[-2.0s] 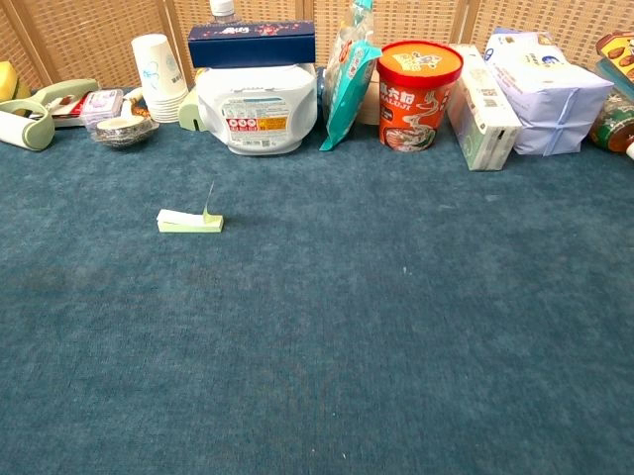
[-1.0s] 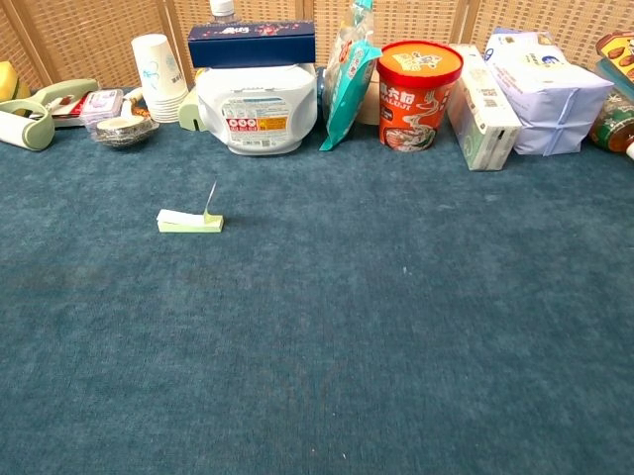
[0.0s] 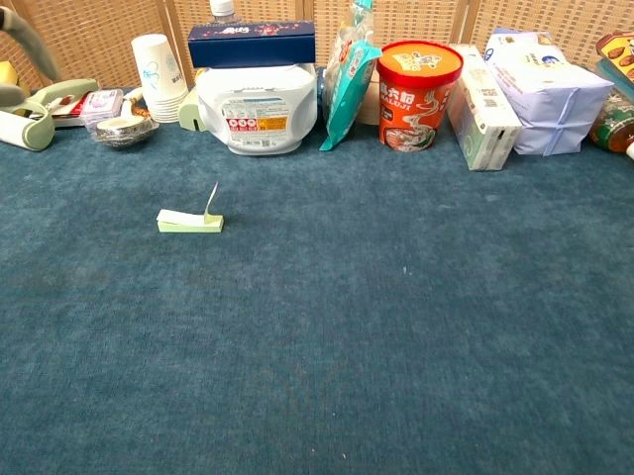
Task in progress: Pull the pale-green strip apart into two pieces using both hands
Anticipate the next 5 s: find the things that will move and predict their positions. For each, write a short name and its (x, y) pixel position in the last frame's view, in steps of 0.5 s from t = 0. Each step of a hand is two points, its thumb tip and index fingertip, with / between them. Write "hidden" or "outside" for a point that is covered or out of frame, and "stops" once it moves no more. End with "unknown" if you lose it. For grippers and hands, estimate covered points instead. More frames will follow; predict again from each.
pale-green sticky note pad: (190, 223) (190, 223) (190, 223) (190, 223) (190, 223) (190, 223) (190, 223) (189, 223) (190, 222) (184, 209) (153, 159)
single pale-green paper strip: (210, 202) (211, 202) (211, 202) (211, 202) (212, 202) (212, 202) (213, 202) (211, 204) (214, 205) (215, 198) (198, 153)
left robot hand: (22, 96)/(56, 79) (52, 148)/(101, 100) (94, 179)/(133, 146) (135, 208)/(163, 180) (154, 227)/(176, 202) (157, 234)/(178, 209) (163, 236)/(182, 213) (167, 231)/(180, 214) (170, 229)/(181, 213) (164, 215)/(171, 199) (133, 167)/(125, 152)

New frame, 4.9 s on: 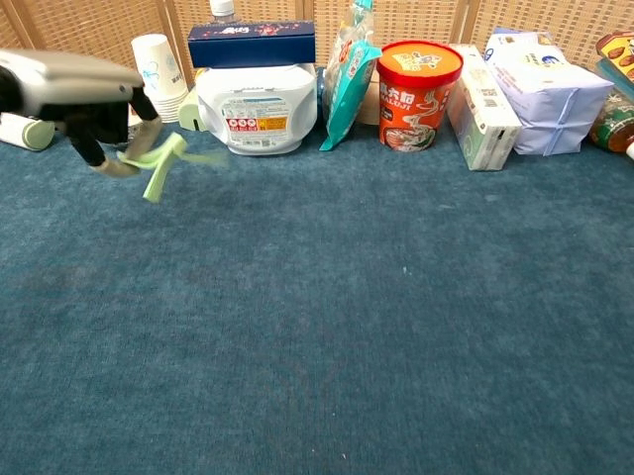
pale-green sticky note pad: (157, 163) (134, 140) (128, 142) (134, 139) (157, 128) (179, 118) (202, 119) (225, 119) (256, 117) (284, 116) (298, 116)
single pale-green paper strip: (201, 158) (186, 133) (180, 134) (185, 129) (208, 119) (231, 109) (254, 110) (277, 111) (309, 107) (336, 105) (352, 107)
left robot hand: (137, 171)/(131, 156) (116, 148)/(103, 133) (110, 150)/(97, 135) (117, 148)/(104, 132) (138, 138)/(124, 120) (158, 127)/(146, 109) (181, 125)/(170, 108) (203, 125)/(193, 108) (234, 124)/(224, 107) (261, 124)/(251, 107) (275, 126)/(265, 109)
right robot hand: outside outside outside outside outside (614, 164)/(593, 132) (566, 159)/(554, 110) (523, 142)/(513, 95) (465, 132)/(458, 88) (413, 131)/(410, 88) (394, 127)/(393, 93)

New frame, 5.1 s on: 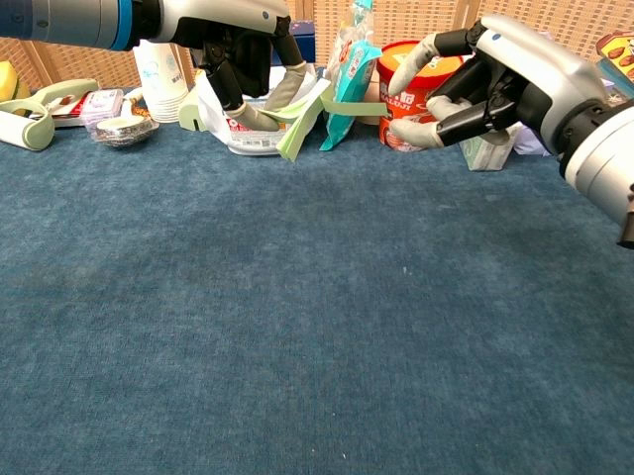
pale-green sticky note pad: (300, 116) (307, 115) (312, 118) (310, 117) (311, 118) (311, 120) (313, 121) (306, 123) (291, 124) (247, 125) (202, 140)
single pale-green paper strip: (355, 108) (360, 107) (365, 108) (364, 104) (364, 103) (365, 104) (367, 106) (372, 103) (394, 91) (442, 129) (486, 214)
left robot hand: (277, 127)/(267, 110) (283, 126)/(273, 109) (288, 129)/(278, 111) (287, 129)/(277, 110) (287, 130)/(277, 111) (287, 132)/(277, 113) (288, 133)/(278, 114) (283, 132)/(273, 114) (267, 131)/(258, 113) (224, 132)/(212, 115) (179, 146)/(167, 129)
right robot hand: (391, 126)/(390, 94) (380, 123)/(386, 98) (376, 117)/(382, 97) (380, 107)/(383, 97) (377, 106)/(385, 100) (379, 107)/(388, 102) (380, 109)/(390, 104) (387, 108)/(397, 103) (403, 102)/(413, 98) (458, 140)/(465, 133) (516, 198)/(497, 169)

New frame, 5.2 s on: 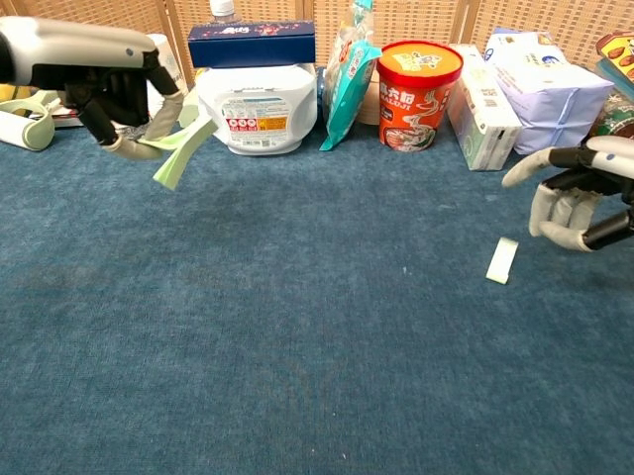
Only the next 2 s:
pale-green sticky note pad: (183, 149) (177, 156) (247, 236) stops
left robot hand: (161, 154)/(149, 139) (156, 160)/(143, 144) (169, 181)/(203, 138) (124, 166)/(160, 109) outside
right robot hand: (540, 227)/(504, 184) (582, 204)/(548, 137) (586, 198)/(554, 126) (602, 191)/(568, 117) outside

